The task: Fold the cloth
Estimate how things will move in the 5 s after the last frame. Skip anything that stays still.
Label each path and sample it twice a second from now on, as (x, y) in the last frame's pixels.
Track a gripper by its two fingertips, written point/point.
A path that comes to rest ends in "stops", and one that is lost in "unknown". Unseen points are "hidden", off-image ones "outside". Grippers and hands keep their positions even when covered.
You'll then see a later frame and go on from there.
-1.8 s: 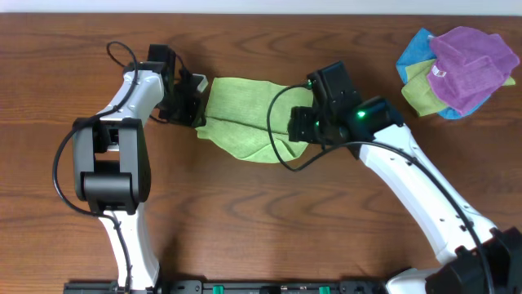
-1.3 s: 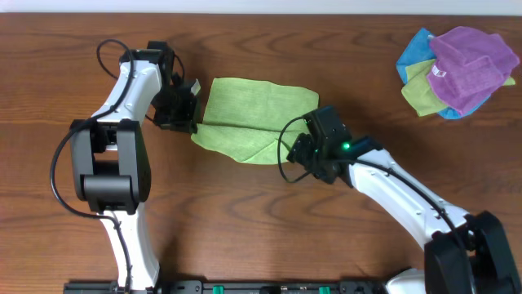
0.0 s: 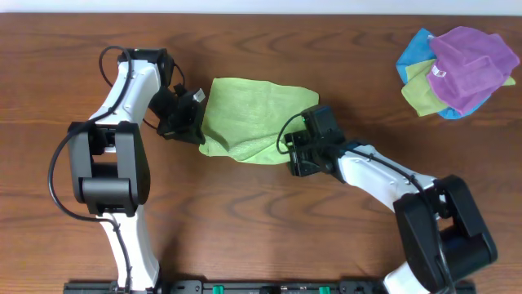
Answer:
light green cloth: (256, 120) (256, 120) (254, 125) (254, 147) (251, 149) (249, 151) (249, 153) (249, 153) (249, 153) (251, 156) (265, 151)
robot's left gripper: (202, 143)/(203, 143) (202, 144)/(203, 144) (201, 154)/(201, 154) (196, 163)/(197, 163) (188, 168)/(197, 167) (189, 162)/(199, 161) (205, 147)/(219, 149) (209, 123)/(223, 127) (207, 138)/(220, 141) (216, 152)/(228, 155) (199, 156)/(211, 159)
robot's right gripper: (284, 143)/(288, 163) (288, 146)/(289, 159) (280, 163)/(281, 166) (290, 196)/(293, 199) (291, 204)/(303, 217) (277, 188)/(300, 206) (283, 152)/(288, 155) (289, 160)/(289, 160) (296, 154)/(296, 154) (296, 145)/(296, 145) (312, 137)/(312, 137)

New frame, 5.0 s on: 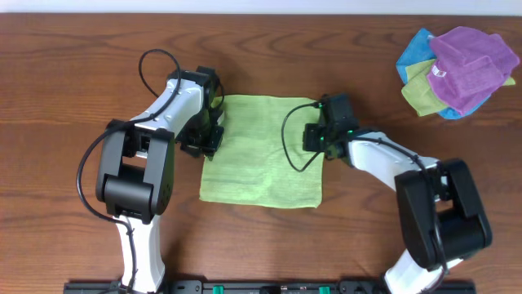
light green cloth: (265, 151) (274, 150) (276, 150) (276, 150) (277, 150) (277, 148) (278, 145) stops
robot's left gripper: (199, 156)/(211, 159) (200, 153)/(211, 155) (199, 147)/(212, 150) (209, 140)/(221, 143) (201, 136)/(214, 140) (201, 137)/(214, 141) (201, 137)/(213, 141) (201, 138)/(213, 141) (201, 162)/(210, 164) (195, 195)/(213, 201) (206, 188)/(223, 187)
robot's right gripper: (312, 137)/(312, 137) (290, 136)/(322, 139) (300, 140)/(335, 147) (317, 141)/(318, 141) (325, 131)/(326, 132) (323, 124)/(324, 124) (320, 116)/(322, 116) (312, 117)/(329, 119) (319, 149)/(349, 157) (327, 179)/(360, 186) (319, 185)/(348, 190)

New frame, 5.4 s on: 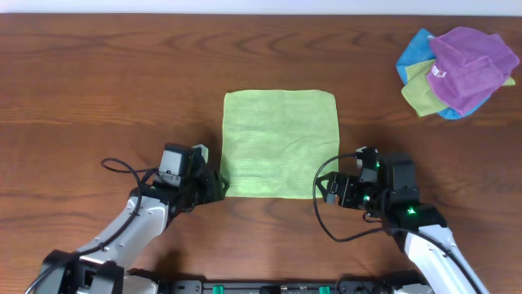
robot's left gripper: (210, 188)/(228, 185) (223, 188)/(240, 184) (225, 192)/(240, 188) (226, 205)/(240, 200) (224, 203)/(237, 198) (218, 196)/(232, 190) (220, 195)/(233, 189) (225, 192)/(230, 190) stops
robot's right gripper: (318, 181)/(347, 187) (321, 180)/(350, 186) (327, 192)/(356, 201) (325, 187)/(353, 194) (326, 186)/(349, 191) (326, 185)/(348, 191) (326, 185)/(348, 191) (326, 185)/(348, 191) (327, 186)/(346, 191) (332, 188)/(338, 190) (331, 190)/(334, 191)

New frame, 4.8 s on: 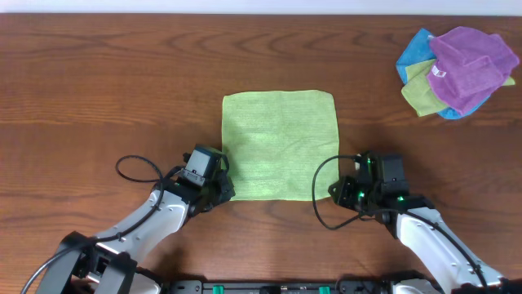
robot's left gripper: (226, 191)/(228, 191) (226, 191)/(228, 190) (226, 191)/(229, 190) (228, 191)/(229, 190) (230, 188)/(230, 188) (231, 170)/(232, 170) (227, 180)/(228, 179) (214, 204)/(231, 194) (221, 195)/(238, 185) (221, 197)/(238, 185) (221, 186)/(238, 172)
robot's right gripper: (331, 189)/(335, 191) (332, 190)/(336, 192) (335, 186)/(339, 188) (337, 183)/(337, 183) (336, 175)/(336, 175) (332, 165)/(332, 165) (334, 159)/(334, 159) (334, 159)/(334, 159) (334, 157)/(334, 157) (333, 152)/(333, 152) (335, 145)/(335, 145)

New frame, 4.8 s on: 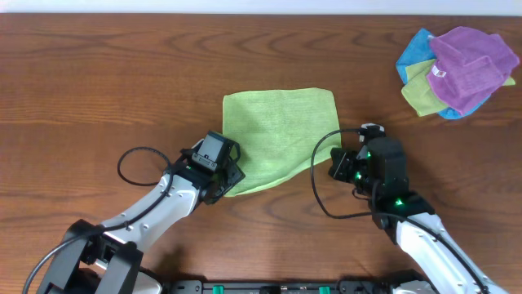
light green cloth: (277, 137) (279, 133) (277, 129) (277, 130) (277, 130) (277, 130) (277, 130) (278, 128) (280, 122) (280, 116) (280, 113)
robot's left gripper: (222, 186)/(238, 172) (223, 183)/(239, 169) (231, 185)/(247, 170) (229, 175)/(246, 156) (240, 180)/(256, 159) (240, 200)/(257, 178) (249, 187)/(255, 178) (253, 182)/(253, 181) (238, 155)/(238, 154) (227, 123)/(227, 123) (240, 104)/(240, 103)
robot's right gripper: (333, 151)/(333, 151) (337, 139)/(337, 139) (334, 124)/(334, 124) (339, 118)/(339, 118) (336, 118)/(336, 118) (339, 117)/(339, 117) (339, 117)/(339, 117) (339, 117)/(339, 117) (338, 122)/(338, 122) (338, 120)/(338, 120) (339, 112)/(339, 112)

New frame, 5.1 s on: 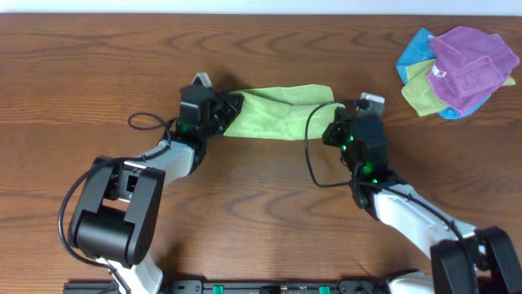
robot's left gripper: (241, 96)/(241, 96) (234, 101)/(235, 100) (230, 106)/(231, 105) (228, 102)/(229, 101) (229, 101)/(229, 101) (220, 111)/(235, 94) (226, 105)/(243, 85) (238, 121)/(255, 101) (222, 106)/(236, 84) (228, 92)/(242, 70) (231, 125)/(253, 104)
robot's right gripper: (338, 109)/(338, 109) (339, 100)/(339, 100) (336, 94)/(336, 94) (339, 91)/(339, 91) (338, 98)/(338, 98) (323, 95)/(355, 100) (322, 92)/(357, 98) (321, 111)/(338, 114) (319, 112)/(336, 115) stops

